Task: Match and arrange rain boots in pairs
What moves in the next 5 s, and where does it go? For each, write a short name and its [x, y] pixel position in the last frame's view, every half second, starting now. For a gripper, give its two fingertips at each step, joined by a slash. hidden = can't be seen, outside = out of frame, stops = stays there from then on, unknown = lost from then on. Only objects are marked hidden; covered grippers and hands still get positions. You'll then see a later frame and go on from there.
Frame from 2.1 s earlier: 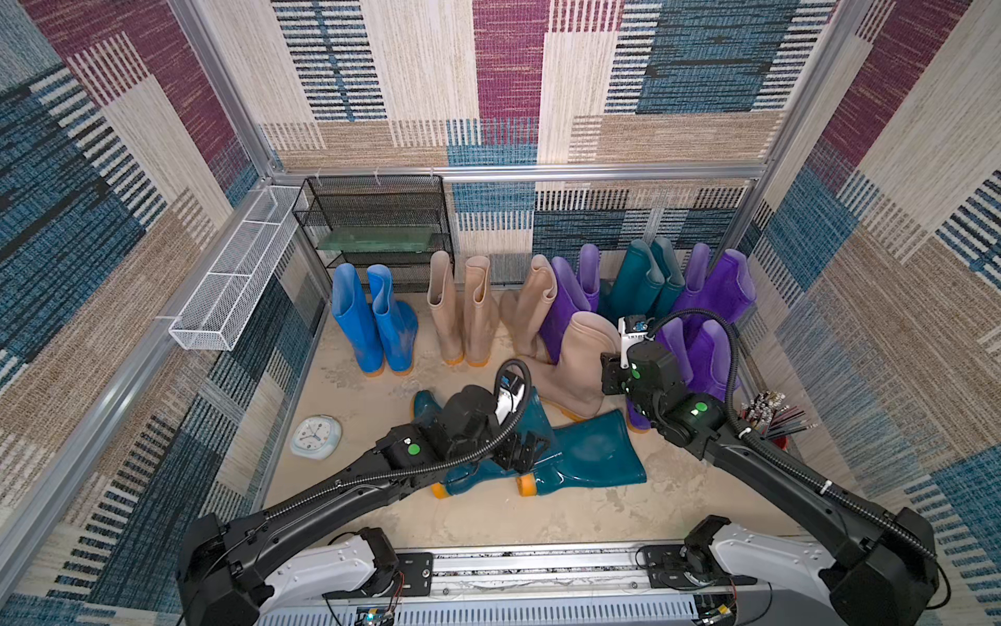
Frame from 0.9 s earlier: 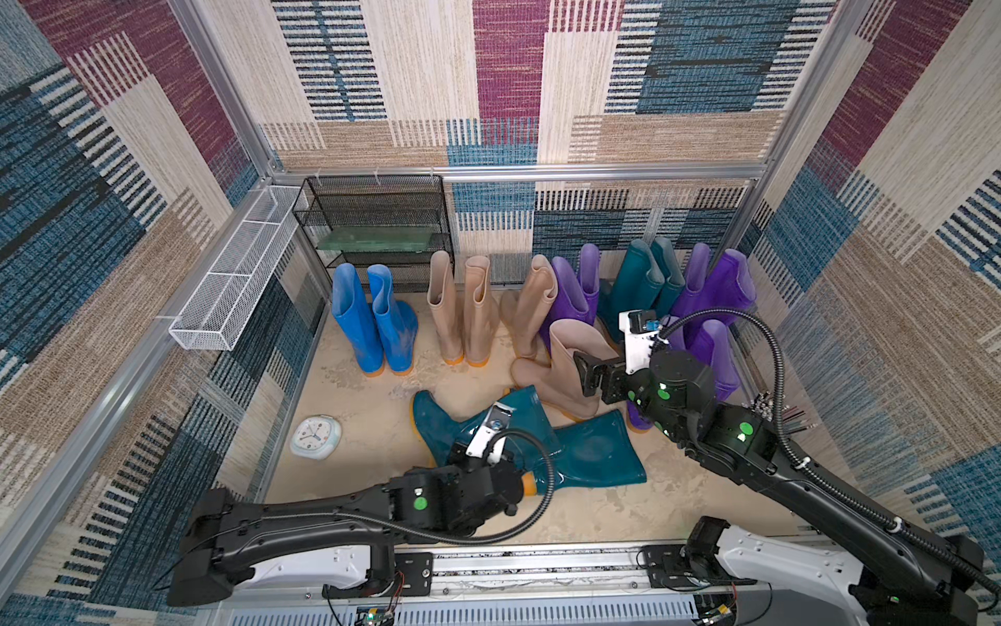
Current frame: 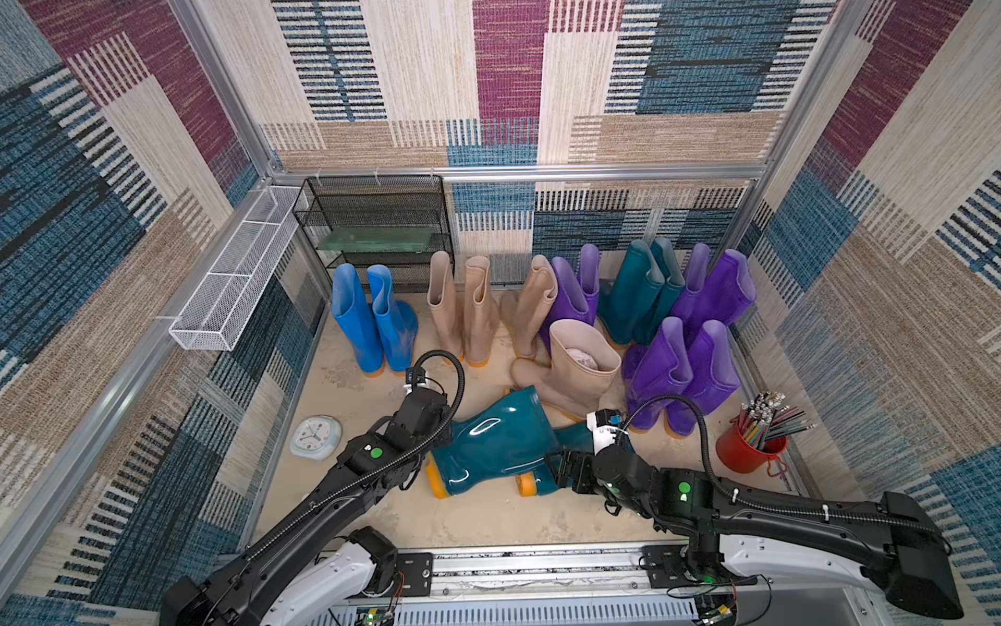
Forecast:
teal rain boot: [483, 437] [483, 437] [471, 446] [444, 434] [416, 437] [421, 438] stops
teal rain boot: [569, 449] [569, 449] [569, 449] [569, 449] [569, 449] [569, 449] [569, 449] [569, 449] [569, 449] [561, 448] [536, 445]
robot's left gripper: [419, 415]/[447, 413] [409, 427]/[436, 421] [394, 411]/[424, 404] [372, 409]/[403, 400] [354, 414]/[391, 402] [367, 401]/[409, 392] [396, 389]/[444, 388] [438, 351]/[482, 362] [459, 354]/[505, 369] [443, 351]/[490, 364] [435, 349]/[483, 362]
robot's right gripper: [546, 457]/[578, 460] [535, 443]/[552, 449] [516, 453]/[519, 452] [448, 440]/[451, 438] [390, 483]/[421, 450] [445, 437]/[482, 405] [558, 419]/[596, 421] [594, 453]/[621, 475] [609, 465]/[631, 495] [629, 461]/[629, 462] [581, 459]/[583, 459]

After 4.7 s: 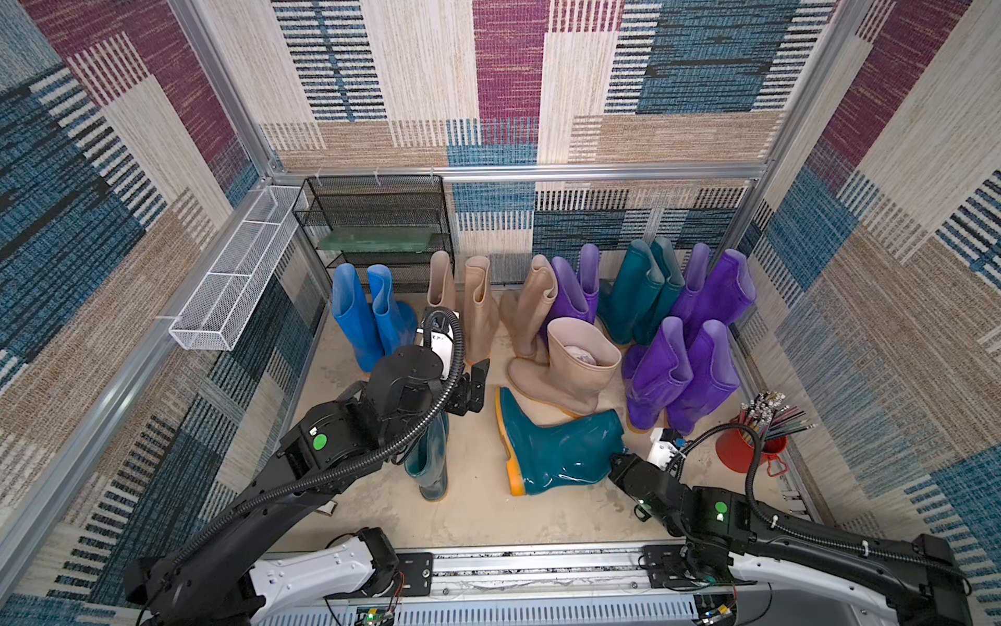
teal rain boot: [425, 440] [425, 440] [425, 440] [425, 440] [425, 440] [425, 440] [425, 441] [424, 443] [431, 435] [443, 417] [447, 406]
teal rain boot: [557, 448] [518, 443] [488, 443] [486, 448] [485, 449] [485, 449] [484, 449] [483, 449] [488, 444] [493, 421] [488, 402]
robot's left gripper: [440, 350]/[488, 363] [422, 355]/[472, 366] [376, 378]/[433, 387] [375, 386]/[431, 395] [387, 401]/[440, 408] [381, 403]/[435, 406] [391, 403]/[445, 406] [404, 403]/[414, 404] [423, 398]/[426, 399] [446, 374]/[448, 376] [436, 366]/[439, 367]
robot's right gripper: [611, 456]/[613, 458] [548, 455]/[551, 455] [476, 461]/[512, 447] [474, 458]/[523, 428] [498, 451]/[536, 417] [506, 423]/[544, 393] [504, 434]/[540, 402] [464, 432]/[498, 398] [475, 412]/[477, 410] [487, 378]/[491, 376] [476, 362]/[479, 361]

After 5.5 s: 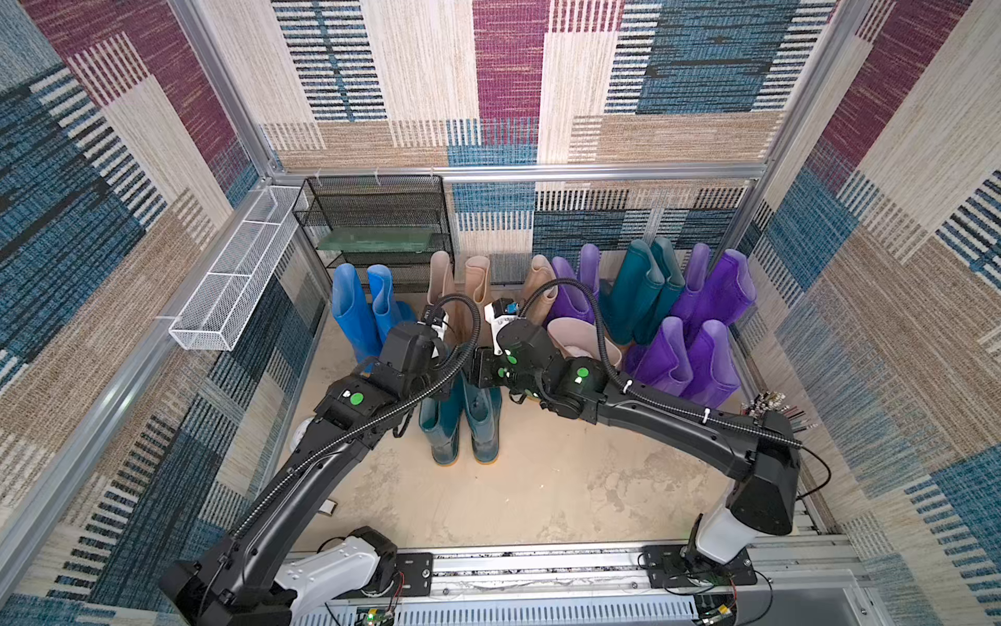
beige rain boot with paper stuffing: [566, 369] [560, 371] [558, 374] [549, 390] [536, 404] stops
beige rain boot: [529, 308] [529, 308] [529, 308] [529, 308] [529, 308] [529, 308] [529, 308] [527, 308] [519, 305] [521, 285] [542, 271]
robot's left gripper: [430, 358]/[450, 363] [455, 333]/[483, 341] [474, 325]/[501, 335] [462, 330]/[488, 340] stops
robot's right gripper: [457, 357]/[479, 355] [550, 345]/[595, 335] [583, 363]/[612, 357] [572, 381]/[574, 381] [535, 386]/[552, 386] [536, 366]/[578, 354] [548, 316]/[566, 314] [529, 305]/[554, 305] [521, 294]/[524, 294] [532, 242]/[535, 241] [553, 211]/[557, 210]

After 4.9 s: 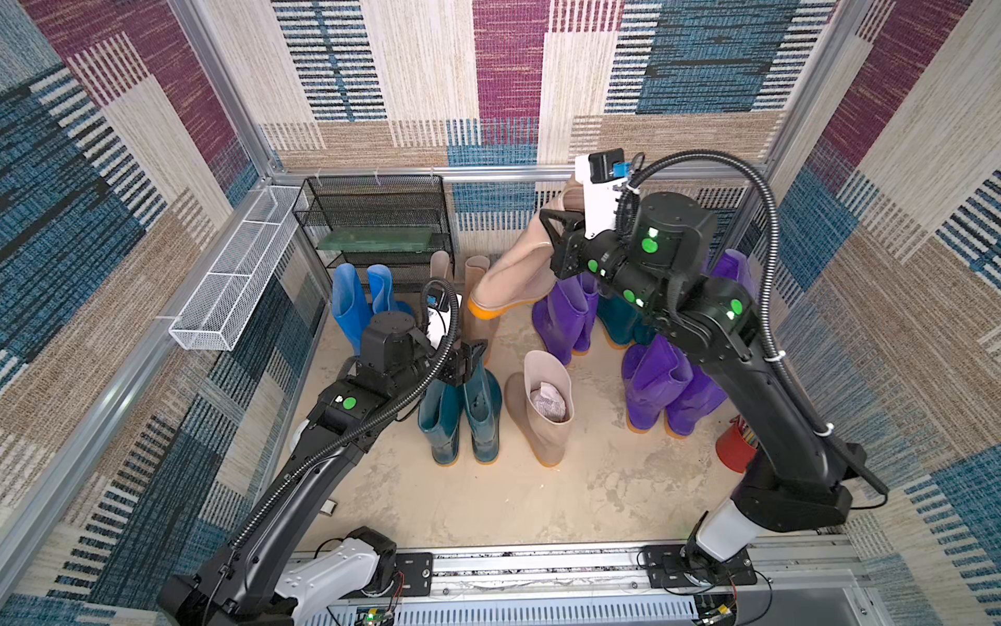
beige rain boot: [526, 261] [609, 307] [638, 339] [629, 361] [616, 372] [583, 379] [574, 388] [571, 396] [566, 415] [572, 413] [576, 412]
robot's left gripper: [461, 332]/[486, 343] [469, 332]/[491, 343] [526, 349]/[547, 362] [530, 377]/[543, 383] [524, 379]/[526, 380] [520, 374]/[522, 375] [523, 378]/[525, 379] [522, 380]/[524, 382] [518, 375]/[519, 376] [510, 368]/[521, 376] [477, 348]/[505, 366]
robot's right gripper: [542, 213]/[546, 211] [626, 246]/[630, 244] [649, 316]/[652, 314] [637, 330]/[640, 328] [620, 335]/[623, 333] [595, 361]/[598, 359] [585, 374]/[587, 372] [570, 400]/[572, 398] [564, 406]/[567, 404] [561, 393]/[589, 381] [677, 320]/[726, 329]

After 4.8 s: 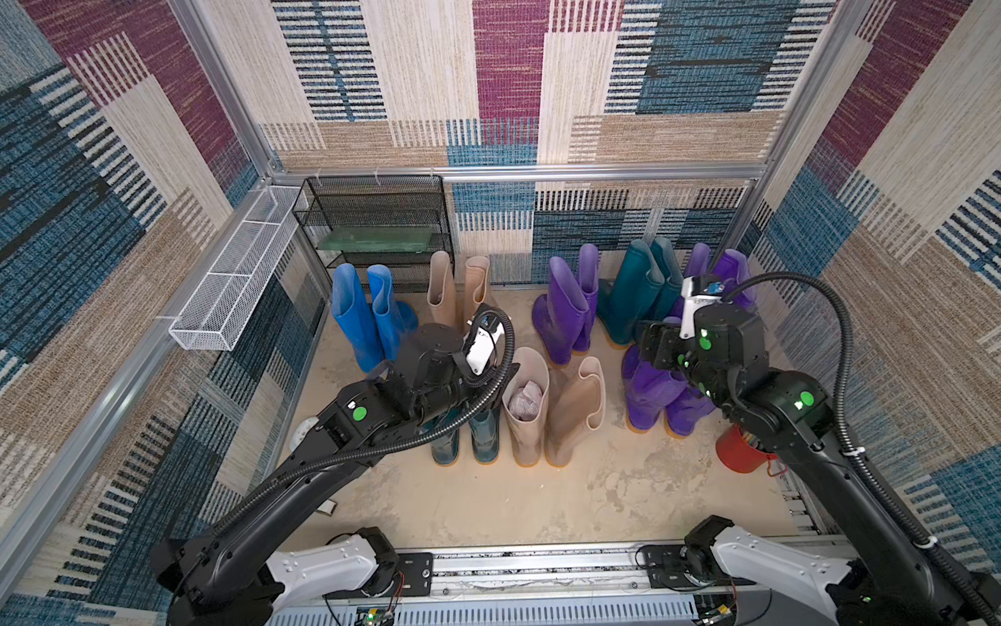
purple rain boot: [657, 374] [657, 374] [649, 382] [630, 397] [619, 401] stops
purple rain boot: [702, 379] [702, 379] [694, 387] [671, 399] [657, 401] stops
robot's left gripper: [491, 348]/[517, 367] [472, 351]/[500, 369] [472, 354]/[499, 371] [470, 352]/[497, 369] [469, 351]/[496, 369] [468, 350]/[496, 367] [466, 349]/[495, 366] [394, 324]/[452, 342] [354, 359]/[414, 370] [349, 342]/[409, 347] [340, 381]/[381, 365]
robot's right gripper: [638, 325]/[680, 327] [679, 338]/[720, 347] [681, 350]/[685, 351] [647, 372]/[651, 372] [632, 378]/[635, 378] [630, 369]/[637, 370] [622, 351]/[666, 355] [660, 326]/[710, 328] [659, 313]/[709, 309] [671, 299]/[719, 297] [688, 302]/[725, 311]

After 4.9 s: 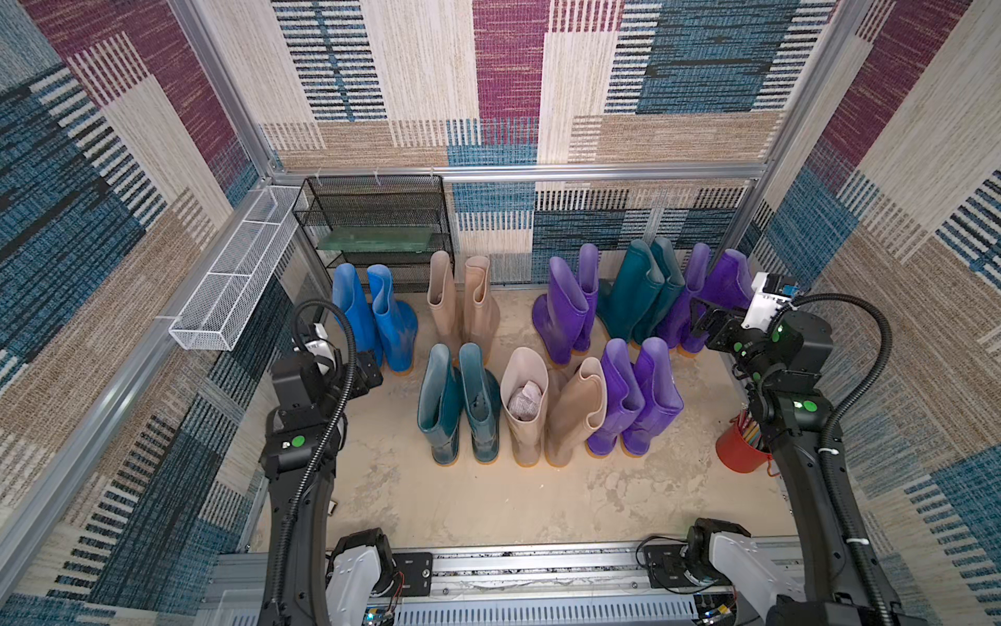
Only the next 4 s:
robot's left gripper: [329, 366]/[374, 351] [350, 393]/[388, 379] [365, 392]/[402, 384] [376, 380]/[412, 377] [375, 377]/[413, 374] stops
robot's right gripper: [691, 300]/[731, 307] [670, 321]/[705, 328] [651, 360]/[684, 365] stops

